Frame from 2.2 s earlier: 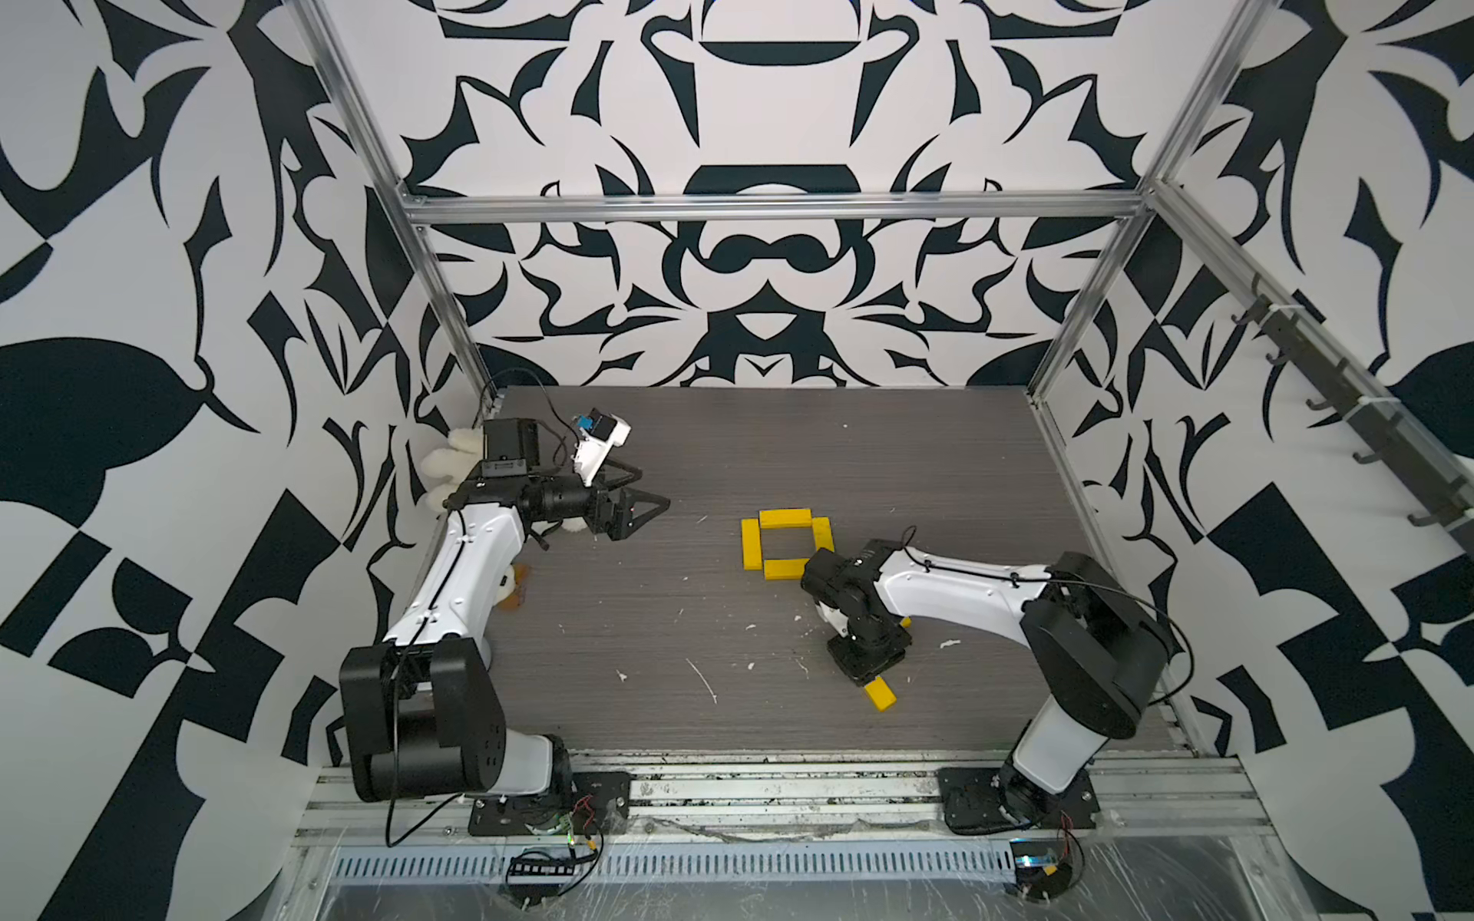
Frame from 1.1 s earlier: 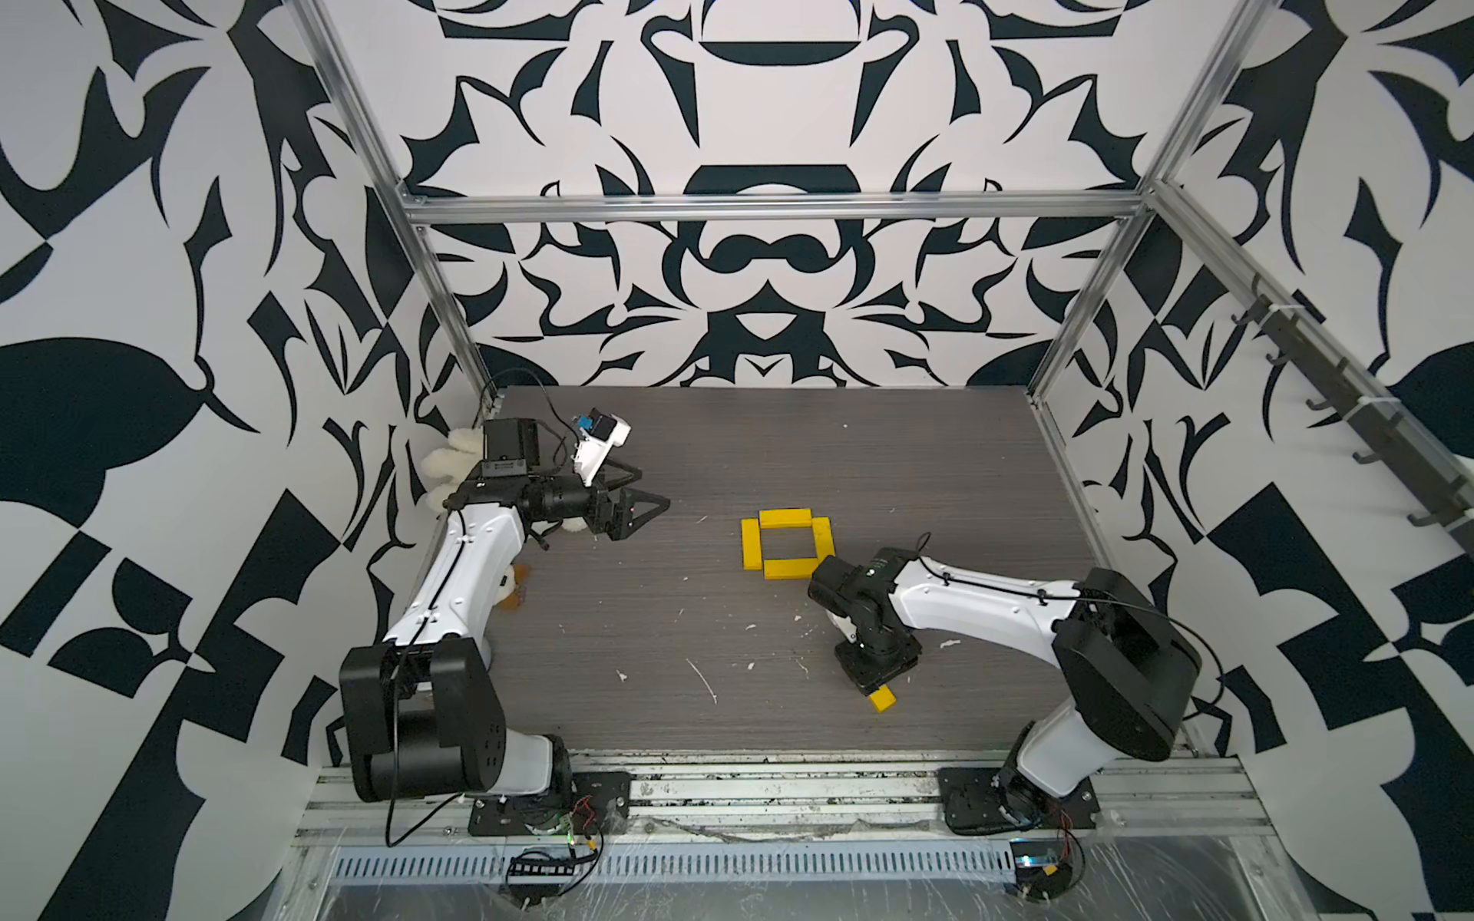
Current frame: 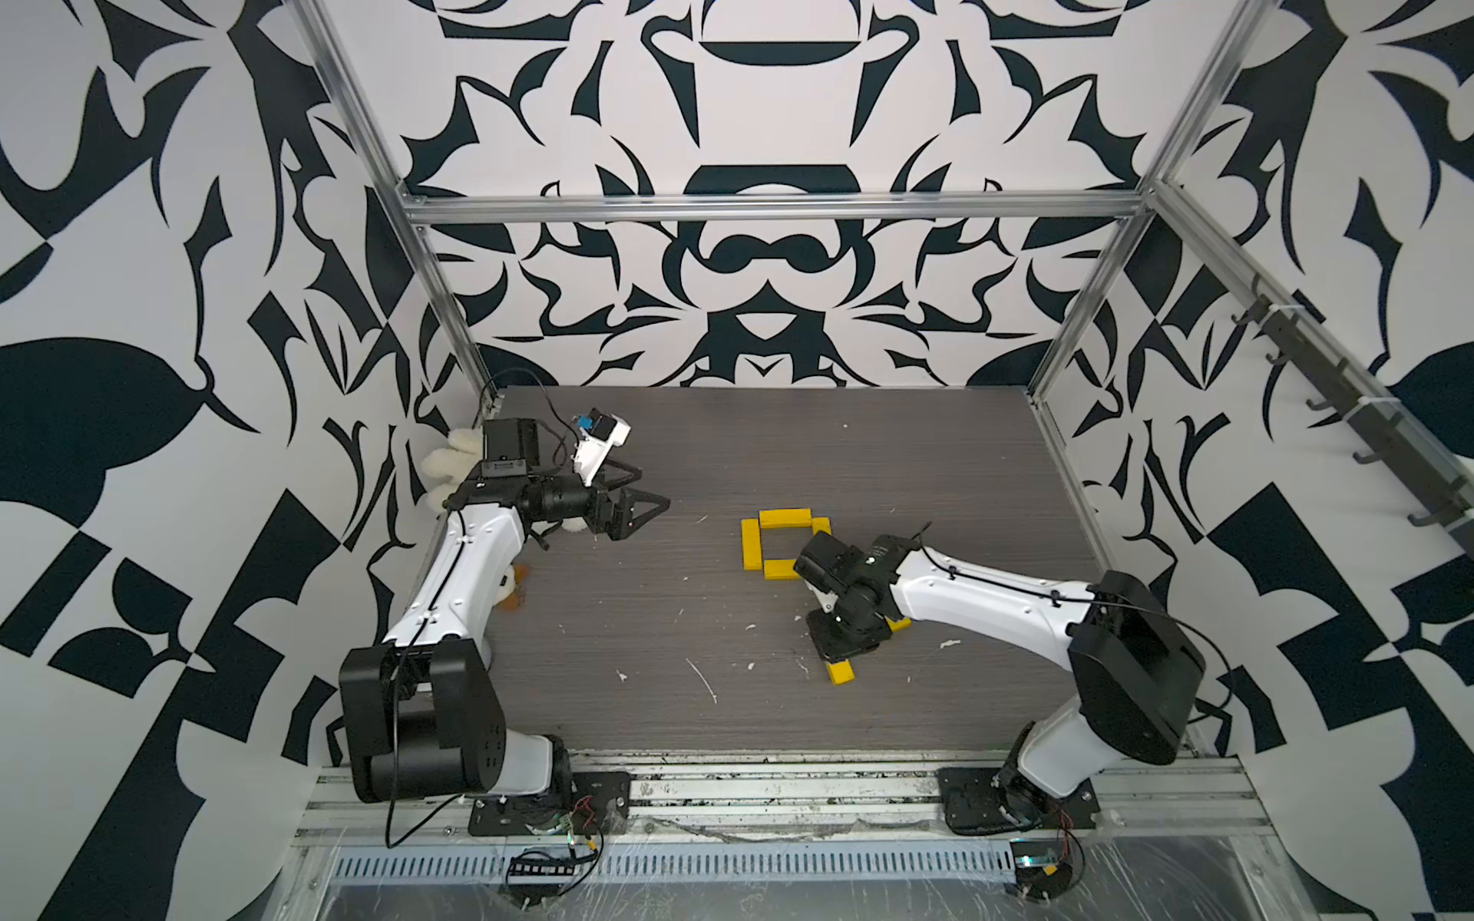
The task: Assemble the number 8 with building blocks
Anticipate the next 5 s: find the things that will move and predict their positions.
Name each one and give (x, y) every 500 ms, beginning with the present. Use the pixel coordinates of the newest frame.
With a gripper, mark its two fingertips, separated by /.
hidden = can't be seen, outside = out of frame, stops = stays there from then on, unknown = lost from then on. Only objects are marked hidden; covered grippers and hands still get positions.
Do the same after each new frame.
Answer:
yellow block: (834, 654) (789, 641) (759, 626) (753, 615) (753, 609) stops
right gripper: (822, 659)/(848, 652) (776, 644)/(803, 640) (745, 627)/(772, 625) (739, 615)/(767, 612) stops

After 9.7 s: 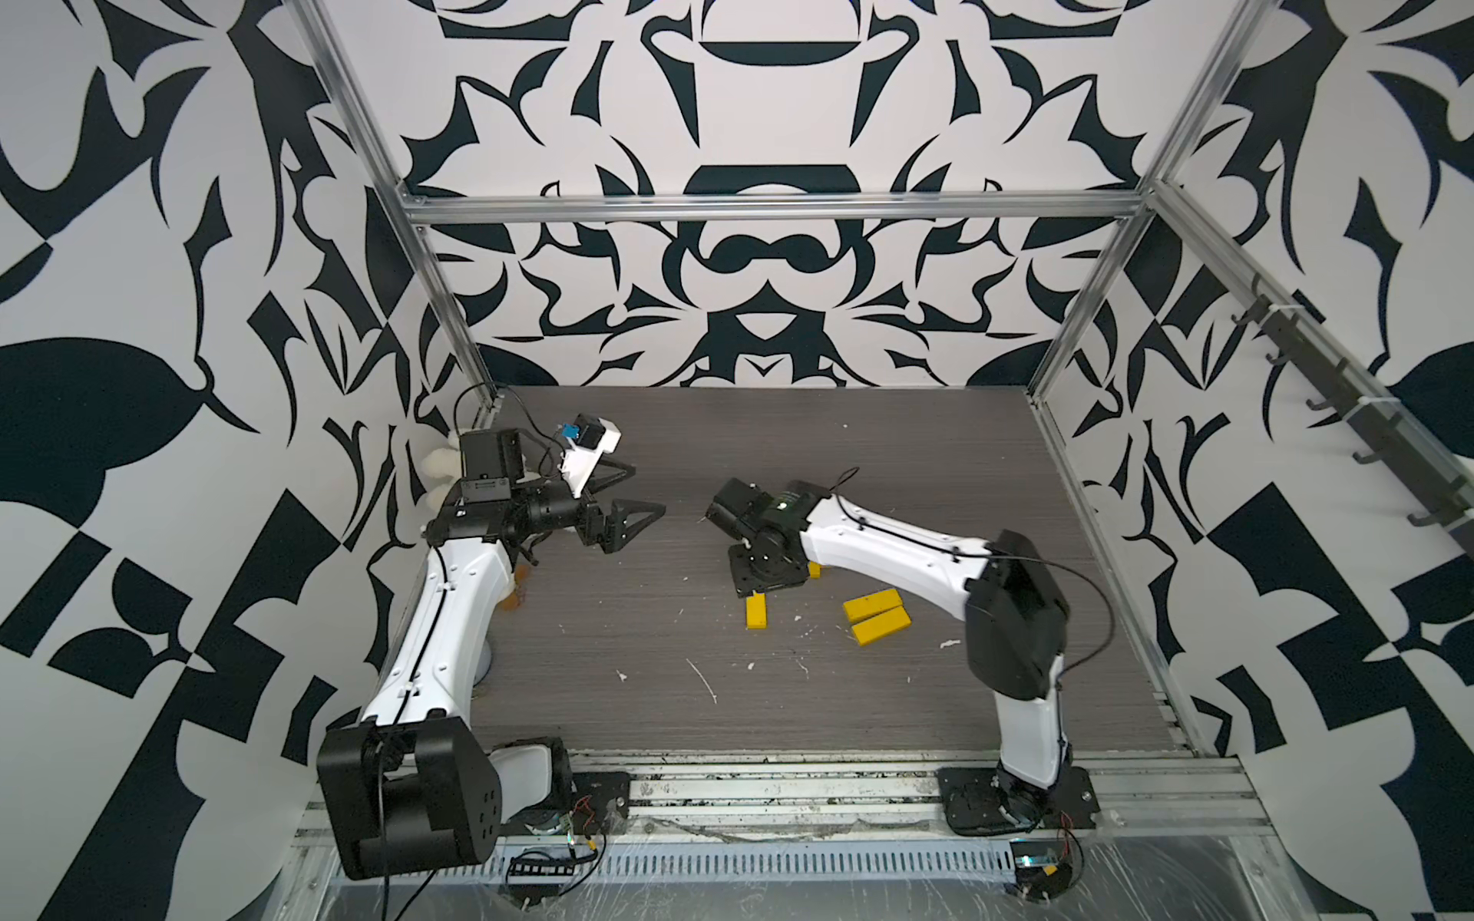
yellow block: (880, 624) (880, 624) (880, 624) (880, 624) (880, 624) (881, 624) (883, 630) (885, 644) (886, 658) stops
right gripper: (742, 594)/(783, 587) (826, 599)/(850, 590) (873, 584)/(889, 572) (885, 622)/(892, 597) (882, 640)/(889, 613) (882, 626)/(887, 601) (882, 620)/(887, 595) (882, 627)/(887, 597) (882, 634)/(887, 598) (883, 630)/(893, 601) (884, 624)/(902, 605)

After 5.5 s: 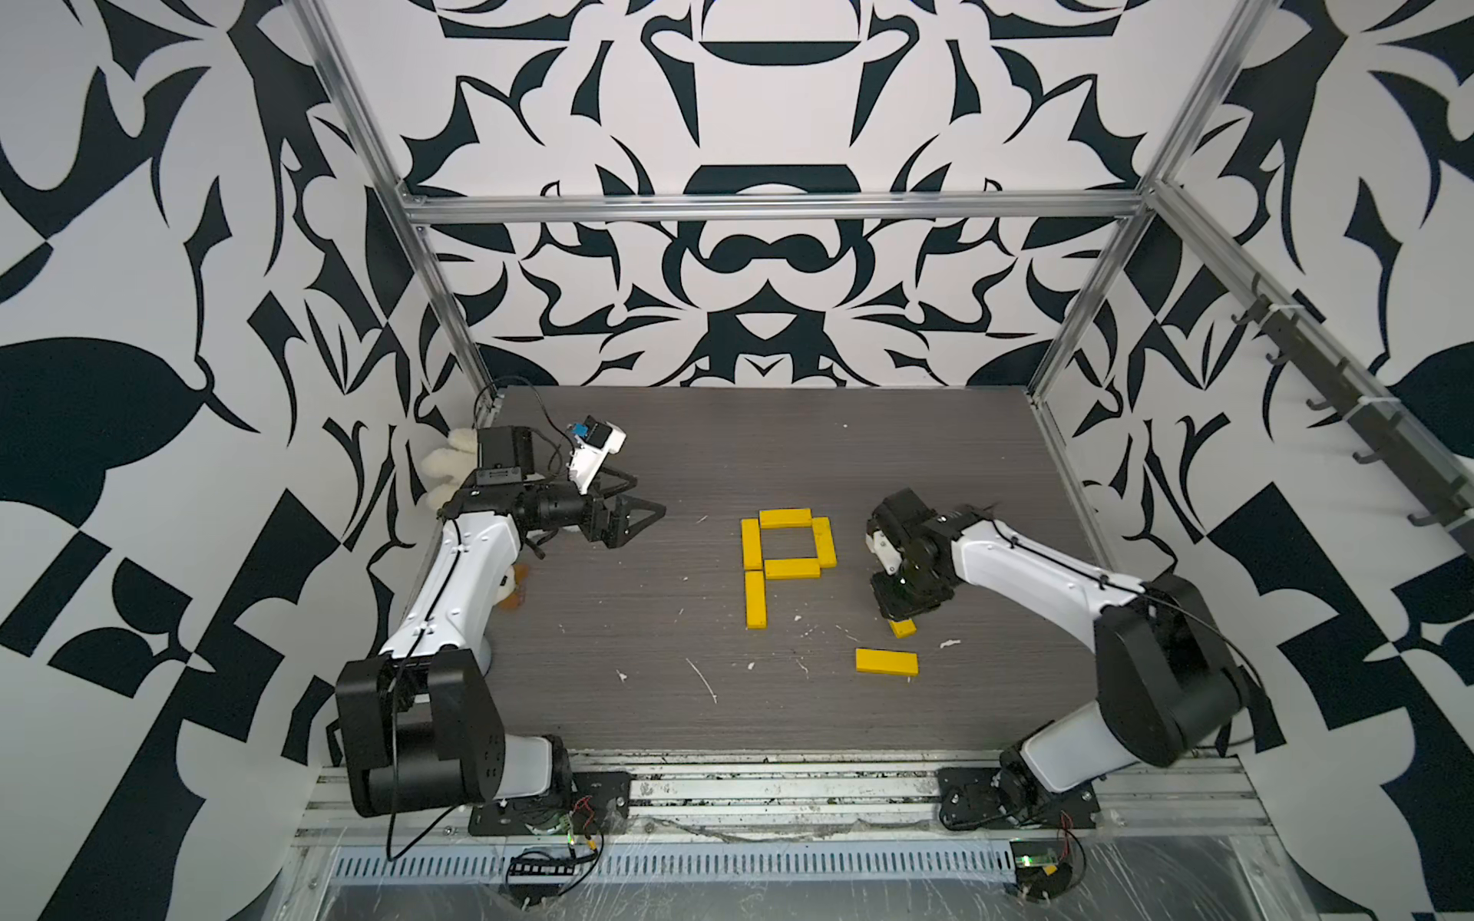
yellow block: (894, 610) (877, 595) (868, 611) (865, 634) (855, 626) (839, 616) stops
yellow block: (887, 661) (887, 661) (888, 666) (894, 679) (903, 691) stops
right gripper: (884, 617)/(910, 608) (866, 604)/(893, 599) (856, 620)/(884, 617) (851, 644)/(881, 640) (842, 637)/(872, 633) (825, 624)/(855, 620) stops

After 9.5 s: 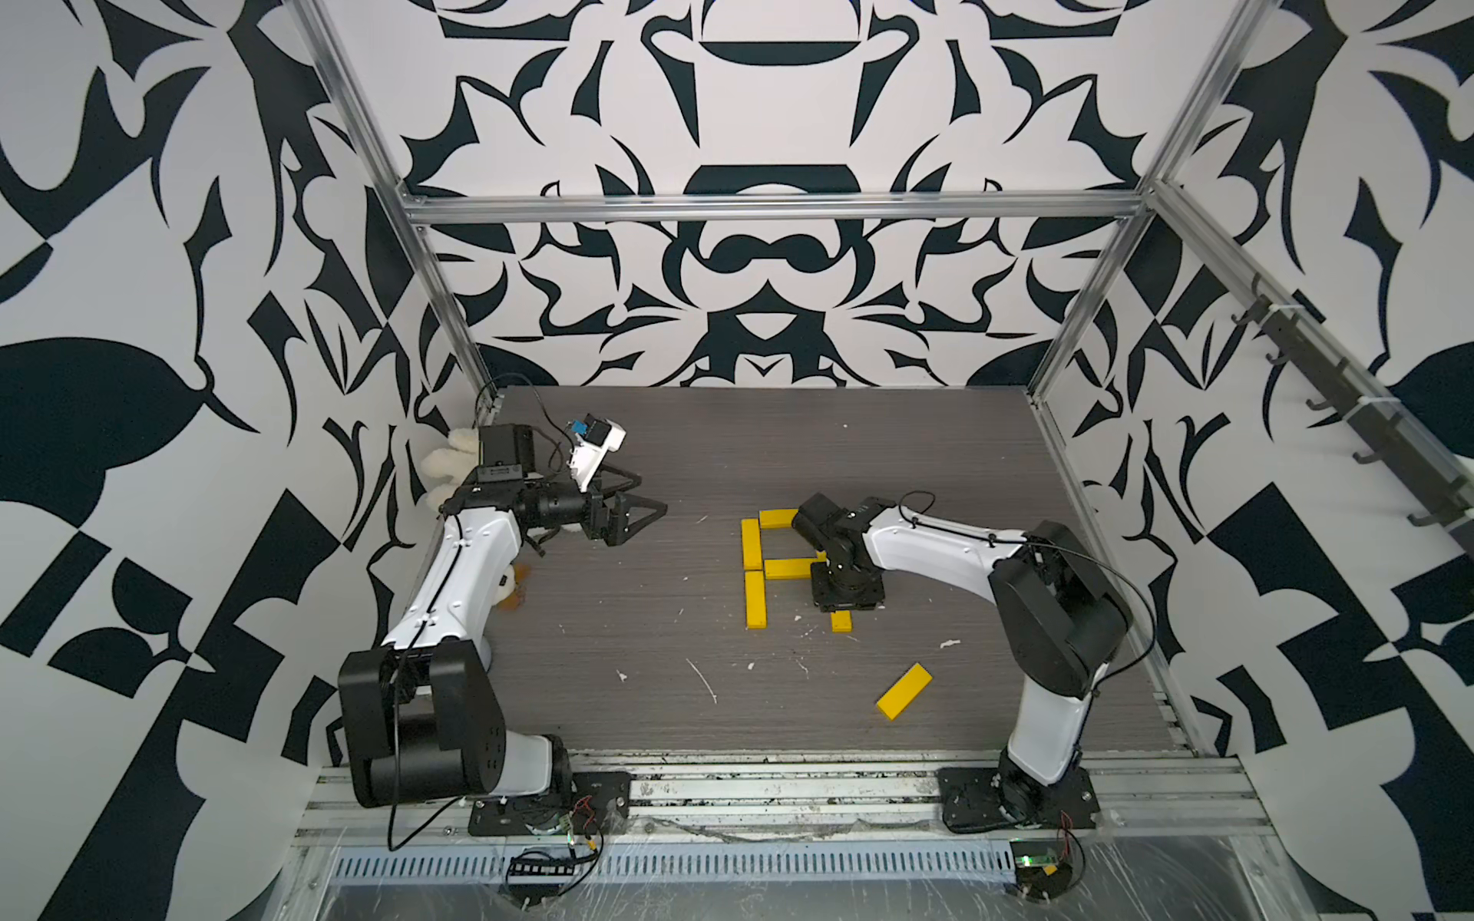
right gripper: (825, 608)/(852, 606) (827, 610)/(854, 608) (827, 610)/(854, 608) (823, 609)/(850, 606) (819, 607)/(847, 605) (817, 606)/(846, 604) (815, 608)/(850, 606) (815, 608)/(850, 606) (812, 607)/(849, 605) (819, 613)/(853, 608) (888, 666)/(927, 676)

